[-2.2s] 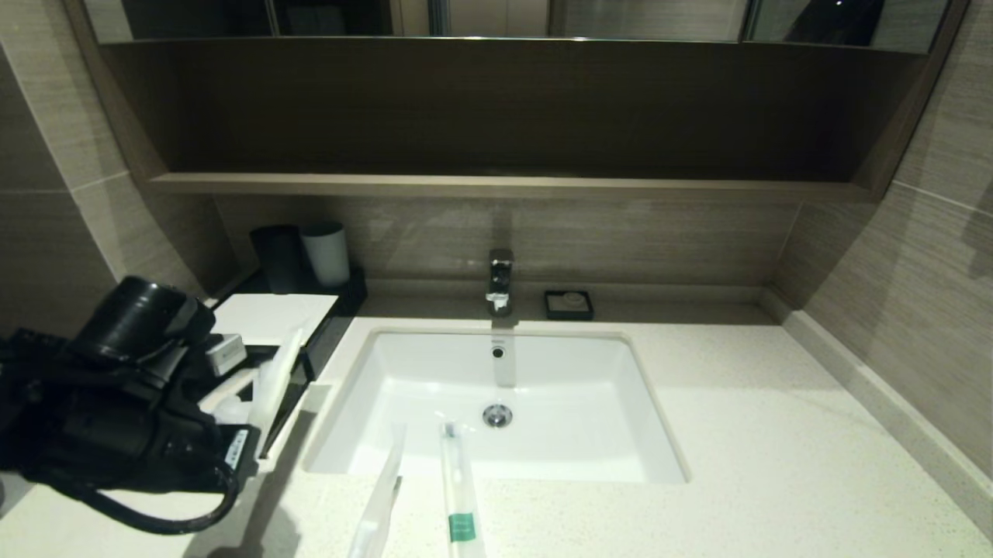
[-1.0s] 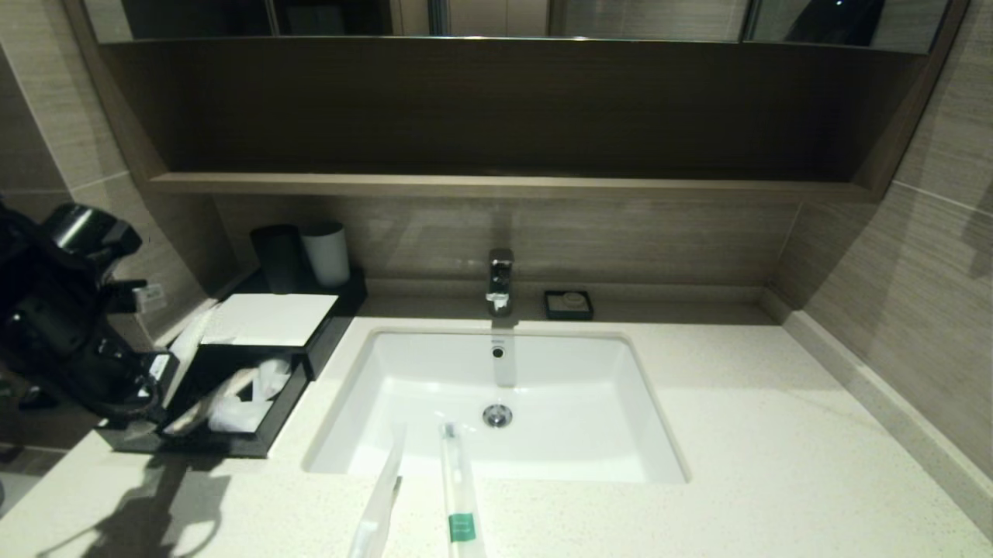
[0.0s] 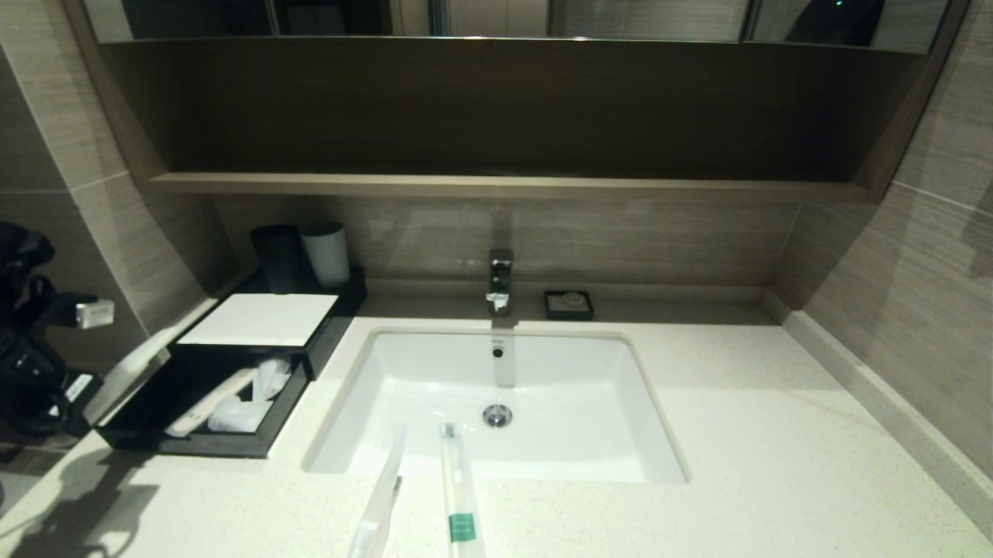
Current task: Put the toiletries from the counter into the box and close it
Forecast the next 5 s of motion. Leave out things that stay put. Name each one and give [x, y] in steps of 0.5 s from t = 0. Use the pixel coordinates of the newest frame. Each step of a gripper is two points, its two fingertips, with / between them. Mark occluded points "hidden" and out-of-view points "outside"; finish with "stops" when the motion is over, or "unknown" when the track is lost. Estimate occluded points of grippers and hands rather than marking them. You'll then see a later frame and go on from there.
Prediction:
white wrapped toiletry packet: [126, 380] [118, 389] [127, 392] [140, 394] [149, 396] [156, 396] [163, 396] [170, 394] [175, 392] [178, 392] [183, 397]
robot's left gripper: [68, 435]/[77, 436] [45, 444]/[52, 446] [53, 439]/[60, 441] [72, 436]/[79, 437] [93, 432]/[100, 434] [115, 430]/[121, 432] [124, 425]/[131, 426] [143, 418]/[149, 419] [148, 414]/[155, 415] [152, 406]/[166, 408] [138, 398]/[187, 405]

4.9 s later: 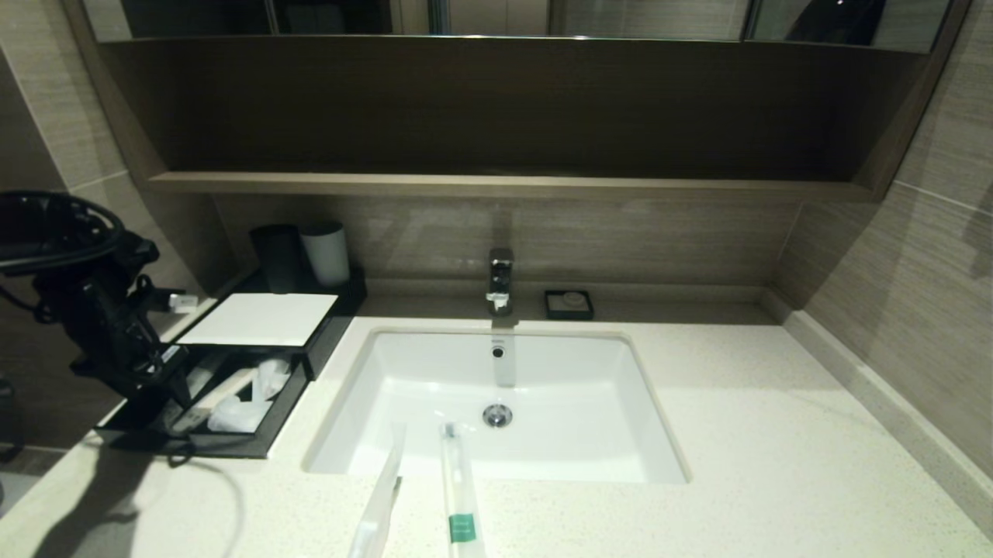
robot's left gripper: [140, 399]/[186, 406] [132, 381]/[194, 389] [154, 360]/[200, 360] [222, 383]/[224, 383] [263, 431]/[265, 430] [305, 474]/[308, 474] [322, 513]/[325, 513] [331, 538]/[334, 538] [342, 548]/[345, 548] [355, 533]/[358, 533] [384, 489]/[386, 489]

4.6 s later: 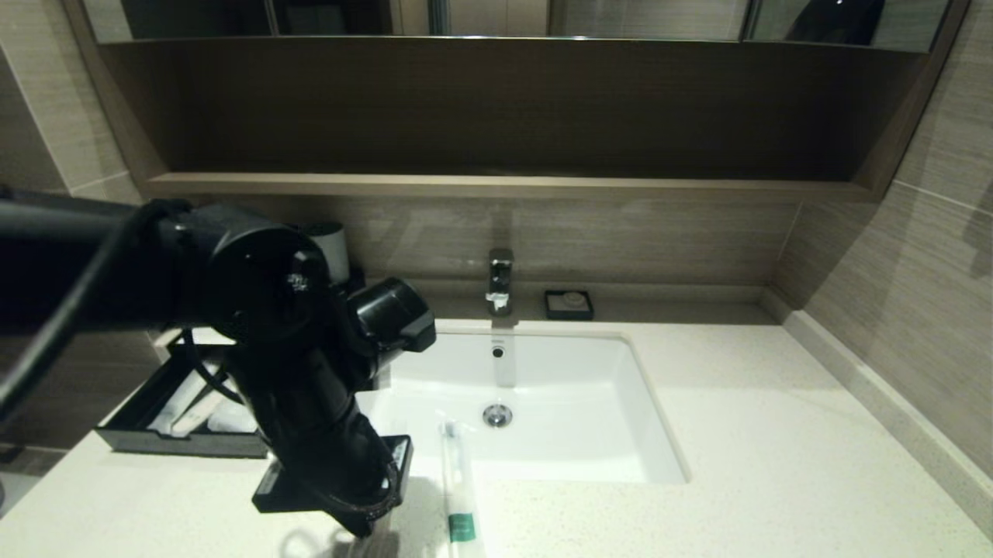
robot's left gripper: [363, 525]/[365, 525] [388, 480]/[391, 480] [375, 445]/[377, 445] [379, 443]/[381, 443] [381, 446]/[383, 446] [382, 455]/[384, 455] [359, 465]/[406, 466] [346, 480]/[418, 482] [344, 489]/[427, 490] [339, 497]/[425, 498] [337, 499]/[425, 500]

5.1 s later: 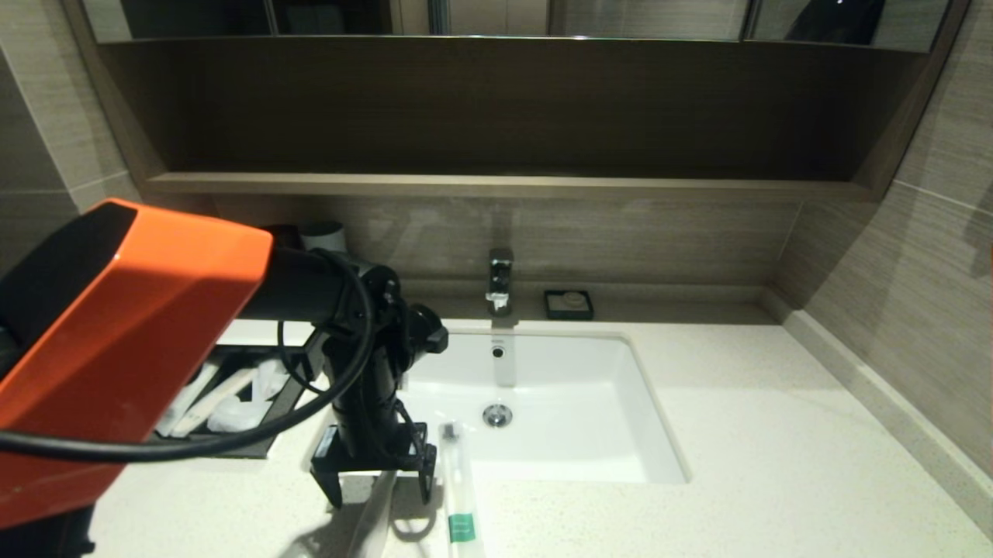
long wrapped toothbrush with green label: [379, 504] [379, 504] [378, 504] [374, 501] [339, 486] [259, 465] [179, 444] [136, 434] [133, 439] [135, 441] [145, 438]
robot's left gripper: [337, 499]/[425, 500] [336, 500]/[423, 500] [357, 502]/[400, 502] [376, 498]/[378, 498] [359, 459]/[361, 459] [266, 411]/[268, 411] [172, 406]/[175, 406] [136, 422]/[138, 422] [134, 429]/[137, 430] [143, 427]/[145, 427] [152, 427]/[154, 427]

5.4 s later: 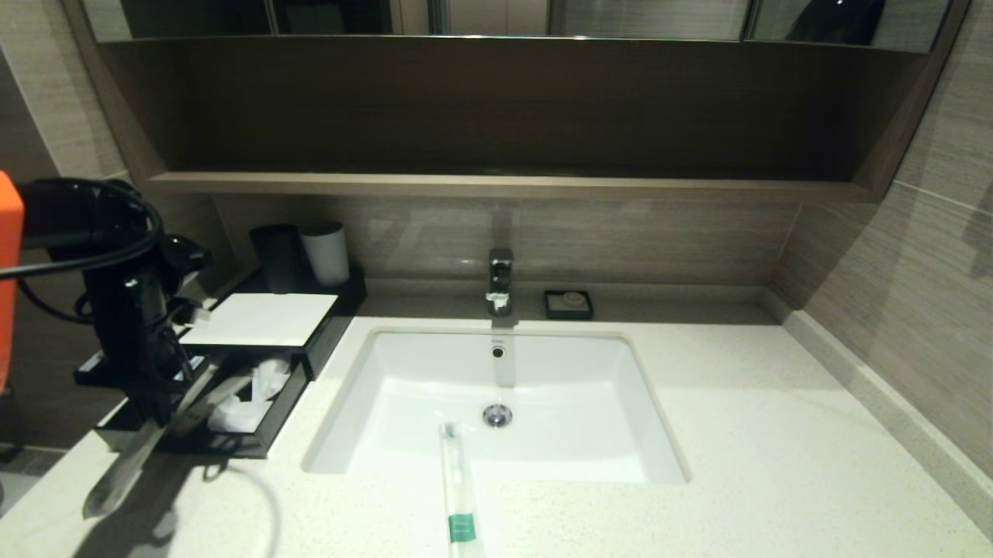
robot's left gripper: [156, 423]/[158, 423] [160, 425]/[162, 425] [167, 424]/[169, 424] [171, 420]/[173, 420] [172, 416]/[176, 416] [146, 411]/[200, 417] [119, 402]/[198, 410] [87, 428]/[156, 429] [72, 487]/[74, 487] [88, 512]/[91, 512] [84, 507]/[125, 505]

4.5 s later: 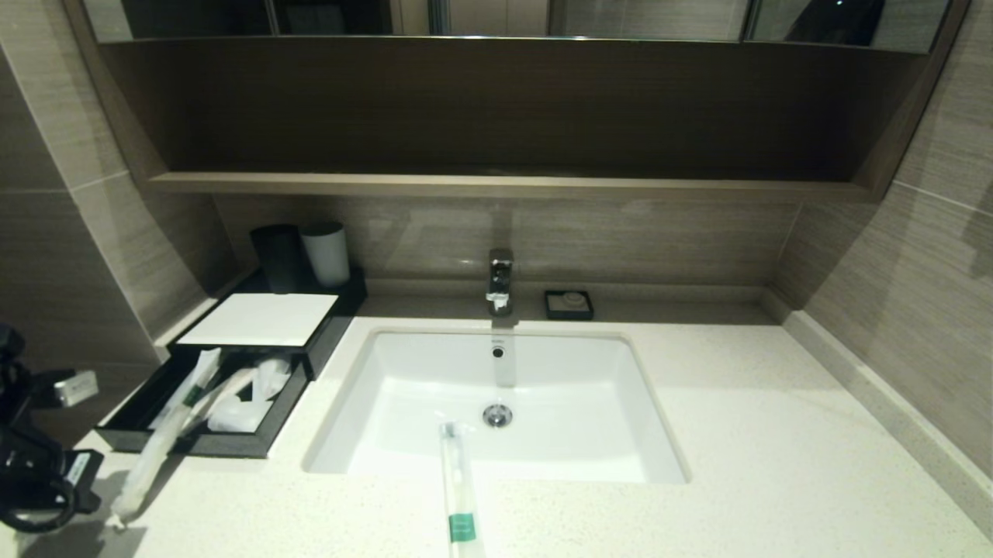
robot's left gripper: [89, 512]/[92, 512] [82, 507]/[126, 505] [72, 504]/[145, 500] [81, 503]/[162, 498] [91, 496]/[172, 491] [100, 491]/[181, 489] [106, 491]/[186, 490] [110, 494]/[189, 493] [119, 495]/[181, 494] [145, 492]/[153, 492] [140, 482]/[149, 482]

